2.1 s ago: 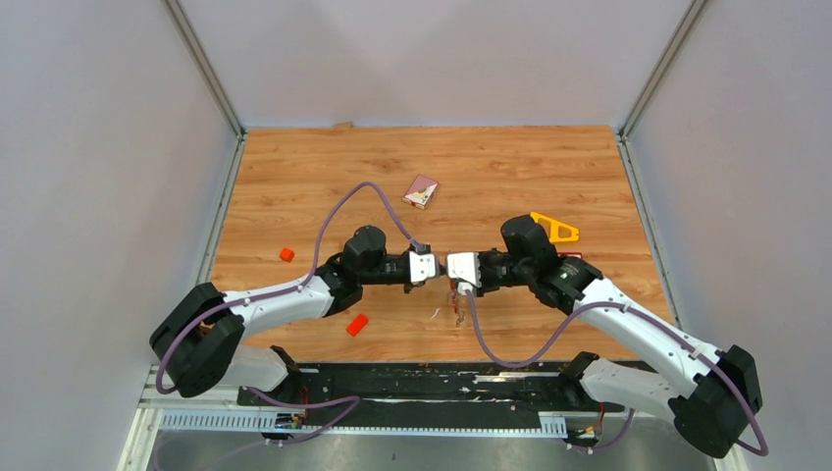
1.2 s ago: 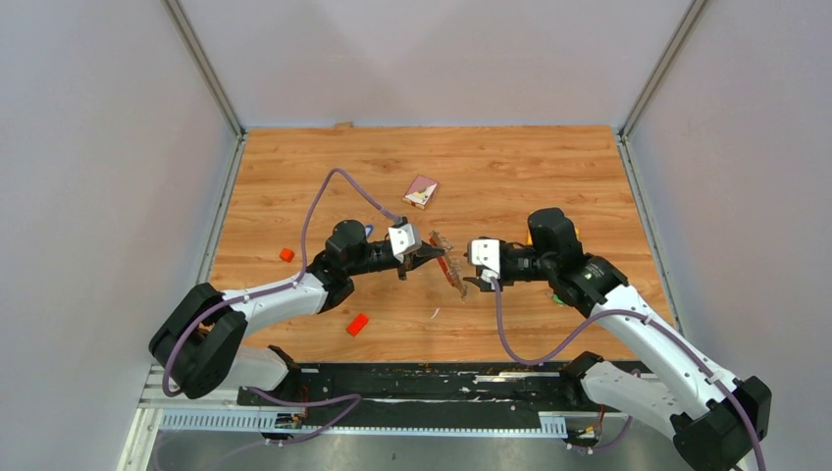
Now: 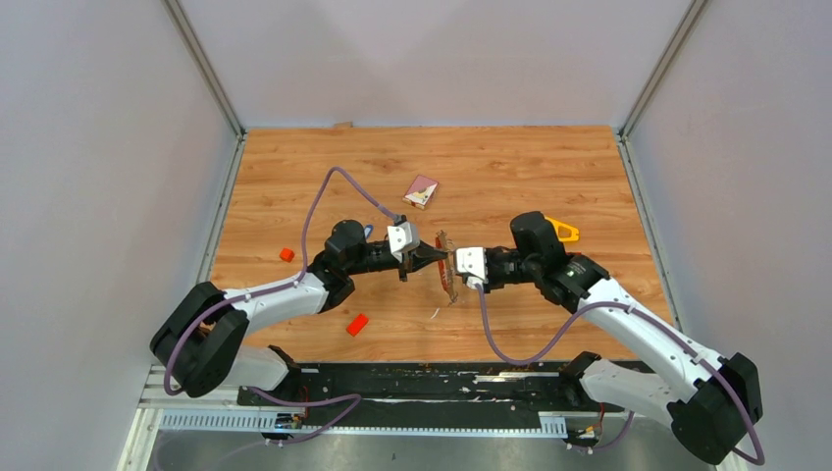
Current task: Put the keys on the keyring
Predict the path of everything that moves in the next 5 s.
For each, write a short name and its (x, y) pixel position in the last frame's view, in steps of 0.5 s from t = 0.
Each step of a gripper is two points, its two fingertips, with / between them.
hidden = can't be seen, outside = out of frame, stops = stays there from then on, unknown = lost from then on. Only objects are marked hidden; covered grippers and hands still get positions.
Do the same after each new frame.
metal keyring holder with red handle: (447, 268) (454, 271) (460, 279) (460, 285) (461, 286) (462, 286) (462, 286) (456, 285) (447, 285) stops
robot's left gripper: (447, 255)/(447, 255) (446, 256)/(446, 256) (438, 246)/(442, 272) (445, 256)/(445, 266) (450, 263)/(450, 271) (452, 267)/(452, 276) (455, 267)/(455, 273) (456, 269)/(456, 269) (450, 269)/(450, 269) stops
robot's right gripper: (456, 274)/(456, 271) (462, 267)/(462, 267) (463, 265)/(463, 264) (463, 268)/(463, 268) (462, 269)/(462, 269) (462, 270)/(462, 269) (462, 270)/(462, 270) (462, 270)/(462, 269) (464, 269)/(464, 267) (464, 275)/(466, 255) (455, 285)/(454, 271)

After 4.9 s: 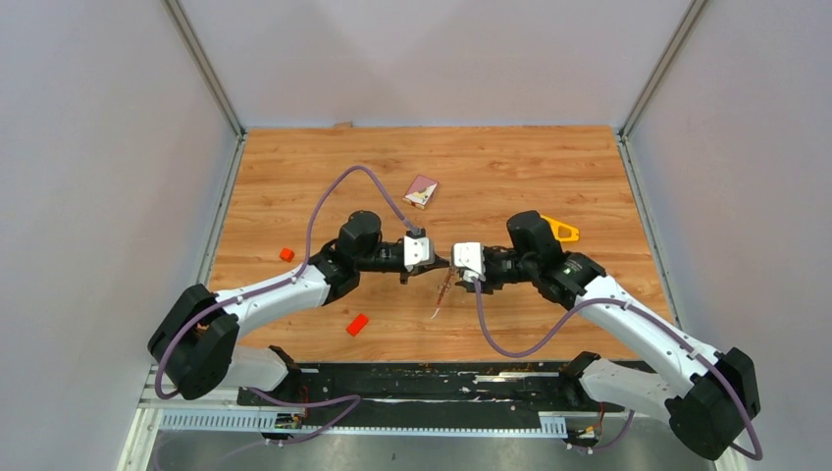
metal keyring holder with red handle: (446, 285) (444, 285) (445, 293) (438, 303) (438, 303) (438, 303) (438, 303) (438, 303) (439, 294) (449, 284) (442, 267)
robot's left gripper: (449, 265)/(449, 265) (449, 262)/(449, 262) (451, 265)/(451, 265) (438, 266)/(439, 273) (421, 269)/(419, 275) (419, 272)/(415, 278) (423, 272)/(419, 277) (422, 276)/(422, 276) (428, 260)/(428, 260) (440, 248)/(440, 248) (445, 253)/(445, 253)
robot's right gripper: (456, 284)/(455, 268) (456, 291)/(455, 279) (456, 287)/(456, 273) (468, 274)/(470, 258) (473, 276)/(474, 260) (473, 279)/(474, 264) (473, 281)/(474, 266) (473, 282)/(474, 267) (470, 268)/(472, 253) (454, 257)/(455, 242) (449, 261)/(449, 247)

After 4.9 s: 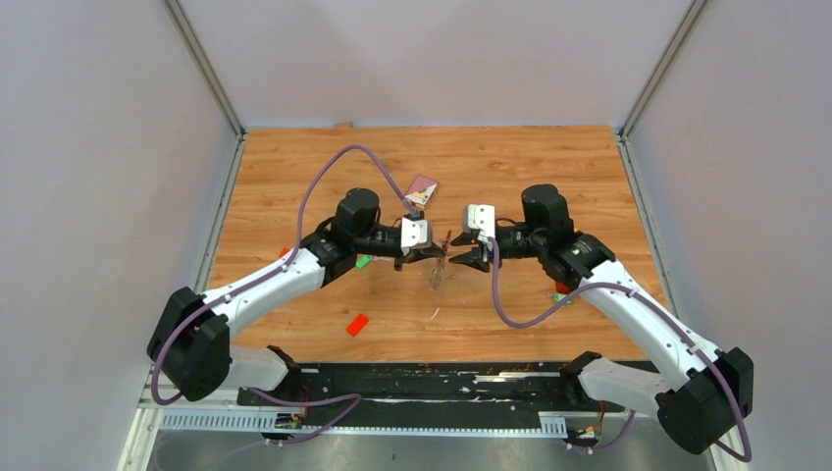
metal keyring holder with red handle: (441, 263) (447, 281) (450, 272) (458, 285) (465, 280) (461, 271) (464, 283) (468, 300) (462, 286) (462, 291) (464, 301)
robot's left gripper: (444, 254)/(444, 254) (447, 254)/(447, 254) (447, 257)/(447, 257) (439, 253)/(437, 276) (432, 247)/(432, 271) (405, 222)/(413, 252) (364, 238)/(370, 260) (371, 245)/(370, 260) (370, 252)/(368, 260) stops
robot's right gripper: (449, 259)/(450, 246) (449, 260)/(449, 253) (450, 256)/(450, 255) (462, 267)/(462, 266) (469, 265)/(469, 265) (464, 262)/(464, 261) (468, 277)/(468, 276) stops

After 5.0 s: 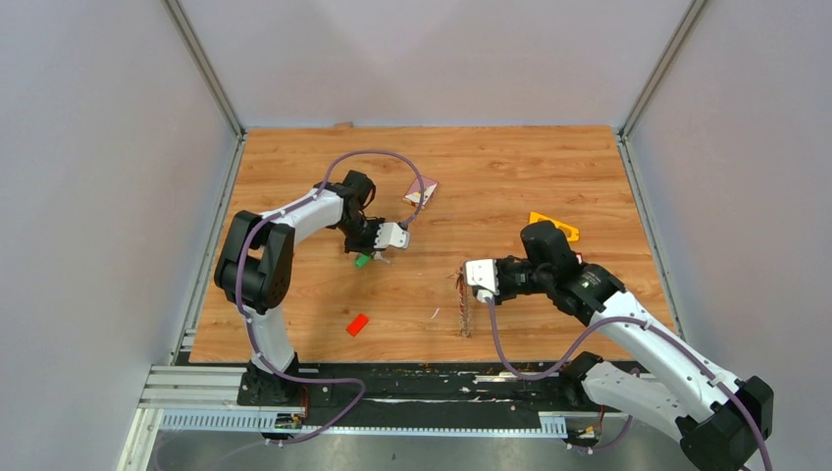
metal keyring holder with red handle: (464, 301) (462, 304) (463, 301) (463, 297) (454, 297) (445, 292) (442, 290) (442, 289) (445, 297) stops
key with green tag: (369, 260) (369, 260) (370, 258) (374, 254) (398, 247) (427, 256) hidden (429, 259) (433, 272) stops
robot's left gripper: (369, 253)/(368, 254) (369, 253)/(369, 256) (370, 253)/(370, 253) (374, 251)/(374, 251) (400, 243)/(400, 243) (432, 257)/(432, 257) (438, 264)/(438, 264) (427, 255)/(427, 255) (434, 269)/(434, 269) (434, 279)/(434, 279) (436, 280)/(436, 280)
robot's right gripper: (468, 283)/(468, 282) (468, 283)/(468, 282) (468, 283)/(468, 282) (467, 283)/(467, 283) (458, 279)/(458, 278) (449, 274)/(448, 273) (447, 276)/(447, 275) (447, 278)/(447, 278) stops

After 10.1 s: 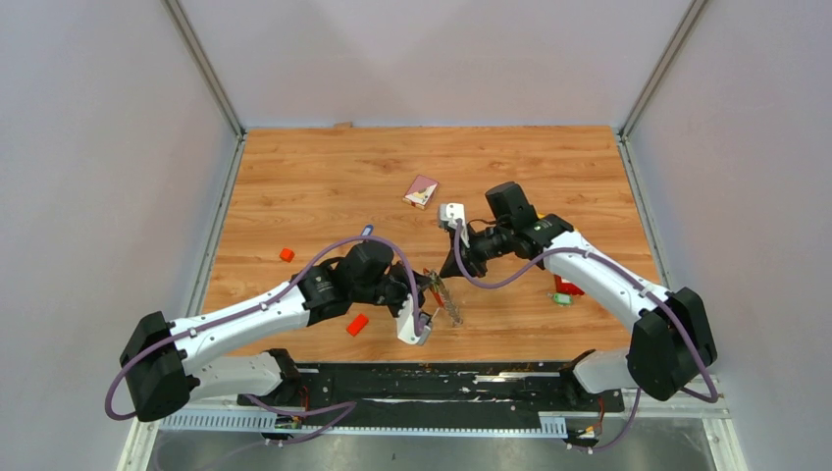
metal keyring holder with red handle: (445, 298) (448, 286) (449, 276) (452, 272) (453, 265) (454, 258) (449, 262) (450, 275) stops
key with green tag: (434, 278) (439, 269) (440, 257) (441, 253) (443, 249) (447, 245) (444, 254) (443, 258) stops
robot's left gripper: (430, 283)/(430, 283) (434, 273)/(434, 273) (439, 261)/(439, 261) (442, 258)/(442, 258) (443, 256)/(443, 256) (437, 253)/(437, 264) (430, 246)/(431, 258) (443, 247)/(442, 259) (446, 263)/(444, 274) (449, 264)/(449, 266) (448, 262)/(448, 262)
robot's right gripper: (441, 273)/(441, 273) (445, 262)/(445, 262) (449, 249)/(449, 248) (451, 246)/(451, 245) (453, 244)/(453, 243) (456, 239)/(456, 238) (455, 239)/(455, 238) (452, 257)/(452, 256) stops

